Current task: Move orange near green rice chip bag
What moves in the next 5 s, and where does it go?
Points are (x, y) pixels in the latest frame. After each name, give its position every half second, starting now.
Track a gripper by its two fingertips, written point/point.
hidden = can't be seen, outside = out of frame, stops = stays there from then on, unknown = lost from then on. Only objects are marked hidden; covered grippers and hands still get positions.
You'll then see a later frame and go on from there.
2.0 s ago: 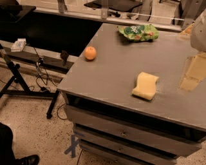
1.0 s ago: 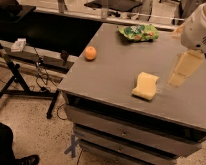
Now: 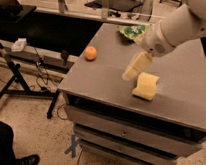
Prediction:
orange: (90, 53) (90, 53) (90, 53) (90, 53) (90, 53) (90, 53) (90, 53) (92, 52) (96, 52) (107, 41) (116, 33)
robot gripper: (125, 78)/(135, 40) (124, 76)/(134, 39) (123, 74)/(135, 36) (103, 71)/(118, 37) (88, 68)/(106, 38) (79, 65)/(97, 39) (77, 62)/(92, 40) (82, 56)/(91, 45) (89, 54)/(95, 45) (99, 42)/(105, 34) (108, 34)/(114, 25)

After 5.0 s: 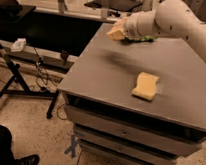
orange: (116, 33) (122, 34) (128, 35) (132, 37) (132, 39) (132, 40) (133, 40) (142, 43) (151, 42) hidden (164, 46)
robot gripper: (108, 34)/(114, 25) (114, 35)/(120, 26) (120, 36)/(127, 28) (124, 37)/(131, 30) (125, 38)/(132, 32) (125, 39)/(133, 32) (126, 39)/(135, 32) (122, 45)/(142, 29) (123, 46)/(150, 25) (126, 43)/(155, 23) (131, 41)/(163, 21)

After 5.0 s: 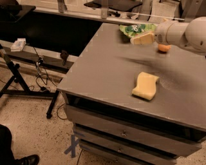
orange: (164, 46) (160, 49) (157, 52) (162, 54) (159, 53) (162, 53) (163, 53) (161, 53) (162, 53) (163, 53) (164, 53)
robot gripper: (131, 41)/(163, 21) (139, 43)/(173, 23) (148, 45)/(182, 27) (154, 49)/(186, 31) (159, 52)/(188, 34) (160, 54)/(185, 35) (157, 56)/(180, 37) (152, 59)/(174, 38) (152, 58)/(170, 40) (155, 55)/(167, 42) (157, 52)/(164, 44)

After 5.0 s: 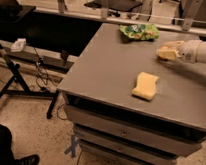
orange: (164, 53) (161, 51) (151, 44) (142, 42) (137, 40) (137, 37) (138, 36) (139, 37) (140, 40) stops
robot gripper: (157, 52)/(164, 44) (154, 50)/(160, 43) (144, 43)/(150, 35) (135, 41)/(140, 34) (131, 39)/(136, 33) (131, 36)/(136, 29) (132, 36)/(137, 29) (133, 36)/(138, 29) (134, 37)/(142, 29) (132, 44)/(151, 27) (133, 46)/(153, 27)

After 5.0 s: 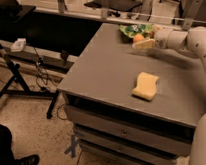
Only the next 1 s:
robot gripper: (133, 46)/(153, 27) (145, 42)/(166, 23) (163, 39)/(182, 20)

